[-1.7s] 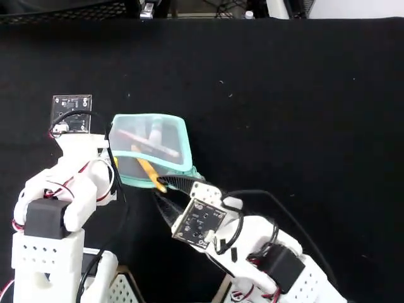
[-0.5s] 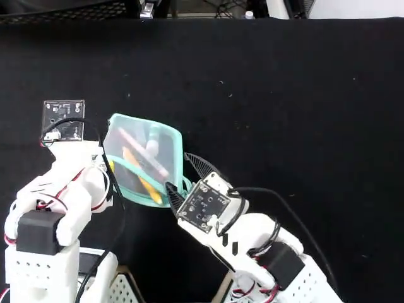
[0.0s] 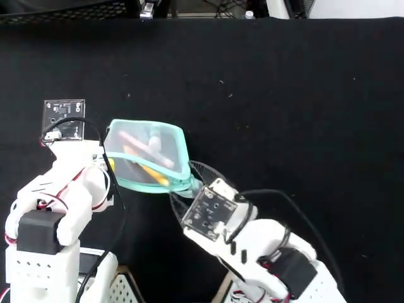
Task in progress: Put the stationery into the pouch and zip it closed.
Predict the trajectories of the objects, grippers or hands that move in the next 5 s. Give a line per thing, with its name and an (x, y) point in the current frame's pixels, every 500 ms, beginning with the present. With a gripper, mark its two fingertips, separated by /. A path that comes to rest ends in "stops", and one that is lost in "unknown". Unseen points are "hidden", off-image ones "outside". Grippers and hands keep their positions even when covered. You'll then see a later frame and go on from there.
orange pen: (146, 166) (144, 159) (141, 153) (140, 150) (140, 150) (140, 150) (140, 150) (140, 149) (142, 147) (143, 145) (144, 143)
pale pink pen: (146, 149) (148, 148) (150, 147) (150, 147) (150, 147) (150, 147) (150, 147) (151, 146) (152, 144) (154, 142) (155, 140)
white and teal glue stick: (155, 138) (159, 139) (163, 139) (164, 140) (164, 140) (164, 140) (164, 140) (165, 139) (166, 137) (168, 135) (169, 134)
left gripper: (105, 157)/(110, 158) (105, 157)/(110, 158) (105, 157)/(110, 158) (105, 157)/(110, 158) (105, 157)/(110, 158) (105, 157)/(110, 158) (105, 157)/(110, 158) (105, 155)/(111, 157) (106, 153)/(111, 154) (106, 149)/(112, 151) (106, 147)/(112, 148)
right gripper: (169, 191)/(188, 161) (180, 190)/(198, 164) (190, 190)/(207, 167) (195, 189)/(211, 169) (195, 189)/(210, 170) (195, 189)/(210, 171) (207, 179)/(222, 167) (199, 184)/(213, 170) (185, 191)/(201, 172) (179, 191)/(198, 169) (182, 187)/(201, 167)

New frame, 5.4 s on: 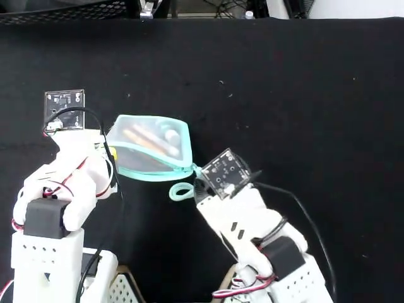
teal mesh zipper pouch: (149, 148) (149, 148) (151, 148) (151, 142) (150, 137) (147, 130) (141, 122) (138, 122) (139, 117) (139, 109) (139, 115)
orange pen: (144, 143) (144, 143) (146, 142) (143, 139) (141, 136) (137, 136) (132, 138) (131, 140) (135, 135) (133, 129) (133, 129)
pale pink pen: (155, 140) (155, 140) (157, 139) (151, 144) (146, 149) (142, 149) (138, 146) (137, 146) (141, 142) (140, 138) hidden
white and teal glue stick: (169, 134) (169, 134) (170, 132) (169, 139) (168, 145) (166, 146) (163, 143) (162, 145) (166, 139) (159, 138) hidden
left gripper: (106, 147)/(112, 148) (106, 147)/(112, 148) (109, 148)/(114, 150) (109, 129)/(114, 131) (109, 110)/(114, 112) (104, 96)/(118, 98) (96, 84)/(124, 88) (77, 104)/(123, 107) (96, 124)/(142, 124) (94, 116)/(132, 103) (86, 120)/(120, 103)
right gripper: (196, 178)/(211, 167) (189, 175)/(199, 171) (208, 175)/(214, 171) (205, 161)/(211, 157) (202, 147)/(209, 143) (197, 138)/(203, 134) (190, 132)/(196, 128) (186, 125)/(192, 120) (184, 116)/(191, 111) (167, 117)/(173, 113) (158, 135)/(164, 130)

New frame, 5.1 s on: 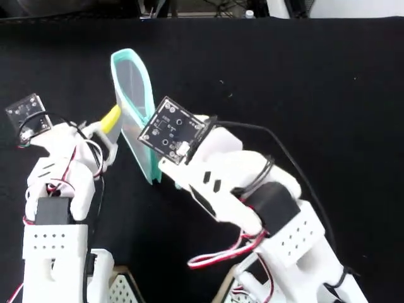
teal mesh zipper pouch: (139, 116) (137, 115) (133, 115) (128, 115) (128, 108) (140, 112) (161, 106) (149, 112) (140, 136) (149, 138) (159, 132)
orange pen: (133, 129) (134, 131) hidden hidden hidden hidden (157, 121) (150, 128) hidden (150, 155) (159, 150)
pale pink pen: hidden hidden hidden hidden hidden hidden (159, 131) (151, 136) hidden hidden (166, 158)
white and teal glue stick: hidden hidden hidden hidden hidden hidden (173, 146) (164, 149) hidden hidden (180, 172)
left gripper: (85, 121)/(119, 104) (109, 145)/(151, 140) (110, 139)/(150, 135) (112, 134)/(147, 130) (110, 134)/(122, 134) (120, 141)/(128, 143) (119, 146)/(124, 146) (118, 145)/(156, 148) (119, 145)/(160, 148) (79, 126)/(122, 119) (65, 131)/(108, 118)
right gripper: (157, 139)/(163, 134) (157, 123)/(163, 118) (155, 124)/(161, 119) (153, 124)/(159, 119) (151, 124)/(157, 119) (174, 106)/(181, 102) (207, 79)/(214, 76) (166, 112)/(173, 107) (148, 116)/(154, 110) (146, 112)/(152, 107) (157, 89)/(164, 84)

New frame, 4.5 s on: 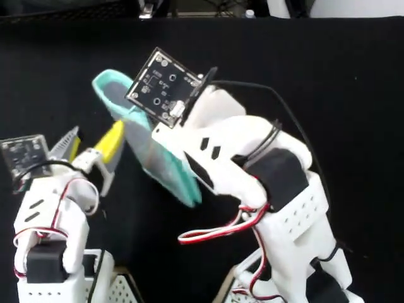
teal mesh zipper pouch: (149, 138) (159, 132) (157, 130) (147, 136) (145, 143) (138, 155) (131, 163) (127, 149) (128, 145) (133, 147) (129, 152)
orange pen: (150, 155) (159, 150) (159, 144) hidden hidden hidden hidden hidden (142, 154) (141, 156) (137, 159)
pale pink pen: hidden (166, 158) (171, 151) hidden hidden hidden hidden hidden hidden hidden hidden
white and teal glue stick: hidden (180, 172) (185, 160) hidden hidden hidden hidden hidden hidden hidden hidden
left gripper: (79, 126)/(122, 119) (65, 131)/(108, 118) (109, 143)/(154, 144) (118, 147)/(163, 155) (119, 146)/(164, 157) (104, 142)/(148, 146) (88, 138)/(132, 135) (89, 138)/(131, 135) (89, 138)/(132, 138) (91, 141)/(131, 142) (97, 143)/(126, 144)
right gripper: (146, 112)/(152, 107) (157, 89)/(164, 84) (160, 86)/(167, 81) (145, 101)/(152, 96) (141, 115)/(148, 110) (136, 123)/(143, 118) (132, 129)/(138, 123) (134, 130)/(141, 124) (147, 128)/(153, 122) (153, 130)/(160, 124) (156, 122)/(164, 112)

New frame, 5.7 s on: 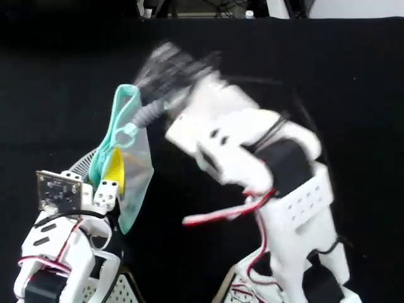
teal mesh zipper pouch: (124, 158) (124, 158) (124, 158) (124, 158) (122, 158) (119, 157) (117, 157) (115, 157) (112, 157) stops
left gripper: (106, 145)/(117, 147) (106, 145)/(117, 145) (106, 145)/(117, 145) (106, 145)/(117, 145) (104, 144)/(115, 145) (101, 143)/(112, 144) (98, 144)/(109, 145) (94, 145)/(104, 147) (91, 146)/(100, 149) stops
right gripper: (159, 110)/(170, 95) (160, 100)/(175, 78) (131, 157)/(145, 130) (115, 165)/(131, 131) (109, 151)/(124, 125) (108, 147)/(122, 125) (107, 146)/(120, 124) (104, 148)/(115, 128) (101, 151)/(110, 132) (101, 150)/(112, 131) (103, 148)/(118, 126)

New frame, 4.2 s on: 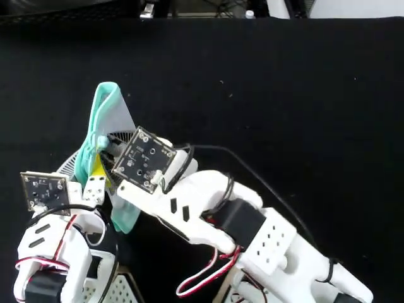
teal mesh zipper pouch: (111, 157) (110, 157) (109, 157) (114, 162) (119, 165) (123, 165) (128, 165) (133, 161) (137, 156) stops
left gripper: (89, 146)/(98, 150) (88, 146)/(98, 149) (87, 146)/(98, 148) (98, 155)/(108, 157) (106, 160)/(116, 163) (113, 161)/(122, 164) (120, 160)/(128, 163) (123, 160)/(131, 163) (126, 157)/(134, 161) (127, 153)/(134, 158) (124, 150)/(133, 155)
right gripper: (100, 151)/(108, 134) (102, 150)/(114, 129) (104, 148)/(120, 124) (113, 153)/(125, 130) (118, 161)/(128, 139) (128, 159)/(136, 138) (141, 150)/(148, 128) (149, 136)/(157, 114) (157, 127)/(164, 110) (160, 129)/(168, 114) (160, 136)/(169, 119)

